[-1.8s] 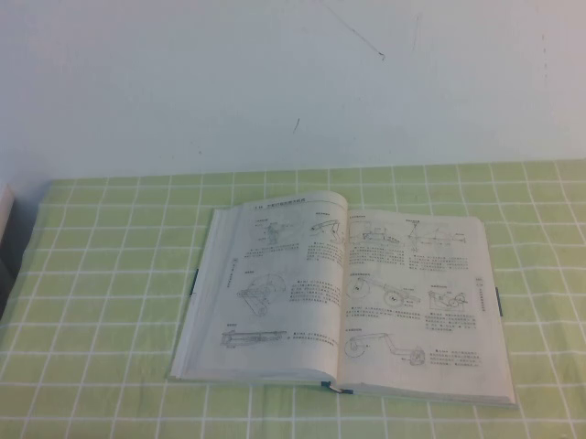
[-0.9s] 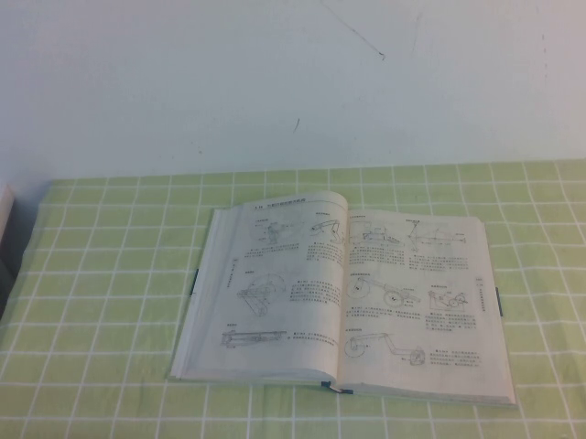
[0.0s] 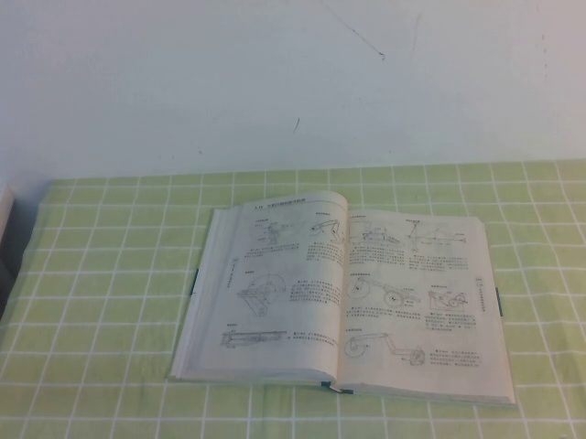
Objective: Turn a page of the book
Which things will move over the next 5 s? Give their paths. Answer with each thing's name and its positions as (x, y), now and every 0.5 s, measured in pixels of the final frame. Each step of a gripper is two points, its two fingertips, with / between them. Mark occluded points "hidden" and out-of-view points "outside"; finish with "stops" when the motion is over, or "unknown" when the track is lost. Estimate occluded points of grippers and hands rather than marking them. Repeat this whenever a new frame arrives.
printed book page: (421, 304) (421, 304) (421, 304) (421, 304) (421, 304) (421, 304) (421, 304) (415, 299) (406, 294) (410, 297) (412, 299)
robot's left gripper: outside outside outside (32, 286)/(32, 286) (165, 246)/(165, 246) (241, 278)/(241, 278) (286, 242)/(286, 242) (284, 254)/(284, 254) stops
robot's right gripper: outside outside outside outside (545, 300)/(545, 300) (464, 288)/(489, 281) (475, 284)/(506, 282) (462, 310)/(492, 312) (425, 284)/(450, 289) (460, 299)/(489, 299) (444, 305)/(472, 307)

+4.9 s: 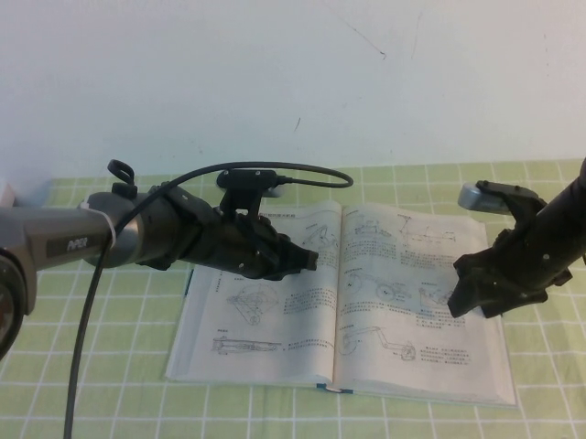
printed book page: (413, 299) (410, 298) (407, 295) (401, 290) (395, 283) (386, 267) (393, 273) (403, 285) (412, 295) (416, 300) (414, 299)
robot's left gripper: (282, 255)/(283, 255) (282, 255)/(282, 255) (281, 255)/(281, 255) (291, 245)/(291, 245) (274, 292)/(274, 292) (275, 298)/(275, 298) (276, 299)/(276, 299) (277, 299)/(278, 299) stops
robot's right gripper: (450, 311)/(478, 312) (467, 311)/(495, 309) (435, 305)/(461, 308) (424, 299)/(448, 302) (435, 303)/(460, 306) (401, 269)/(422, 276) (427, 267)/(452, 271) (447, 299)/(469, 301) (448, 292)/(470, 293) (474, 291)/(498, 290) (462, 314)/(485, 314)

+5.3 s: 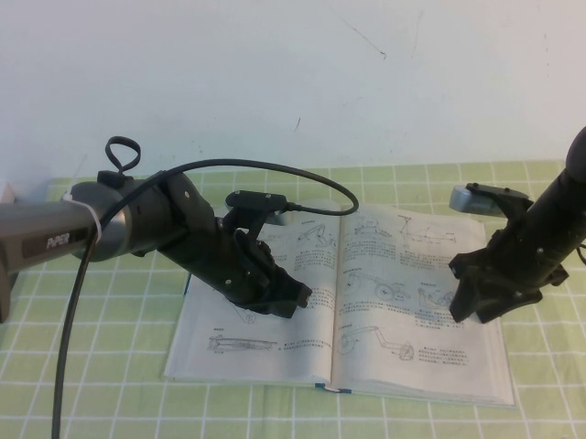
printed book page: (412, 298) (416, 300) (414, 299) (412, 297) (409, 291) (392, 278) (389, 262) (390, 260) (340, 248) (292, 273) (272, 289)
robot's left gripper: (280, 295)/(280, 295) (279, 295)/(280, 295) (279, 295)/(279, 295) (279, 293)/(279, 293) (281, 291)/(281, 291) (301, 298)/(301, 298) (408, 338)/(408, 339) (451, 366)/(451, 367) (372, 288)/(372, 288) (311, 281)/(311, 281) (303, 261)/(303, 262)
robot's right gripper: (452, 317)/(475, 318) (459, 312)/(482, 311) (466, 313)/(490, 312) (455, 315)/(477, 315) (405, 298)/(424, 304) (379, 269)/(394, 279) (370, 258)/(383, 269) (367, 257)/(379, 268) (368, 239)/(380, 248) (405, 237)/(415, 237) (457, 284)/(457, 284)

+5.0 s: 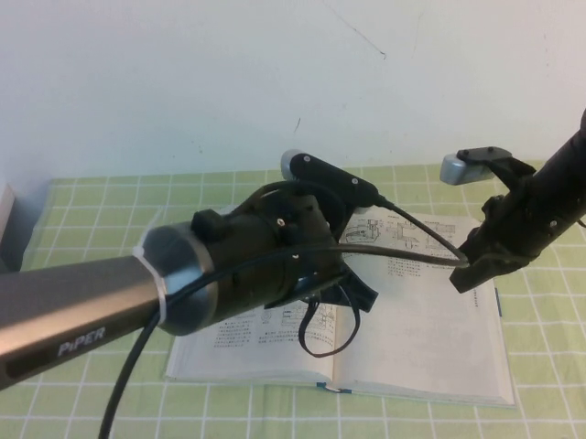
robot's left gripper: (303, 261)/(303, 262) (284, 287)/(285, 287) (306, 245)/(306, 245) (230, 227)/(230, 227) (155, 355)/(155, 355) (152, 354)/(152, 354) (129, 356)/(130, 356) outside outside stops
robot's right gripper: (457, 284)/(457, 284) (463, 319)/(463, 319) (511, 238)/(511, 238) outside outside outside outside stops

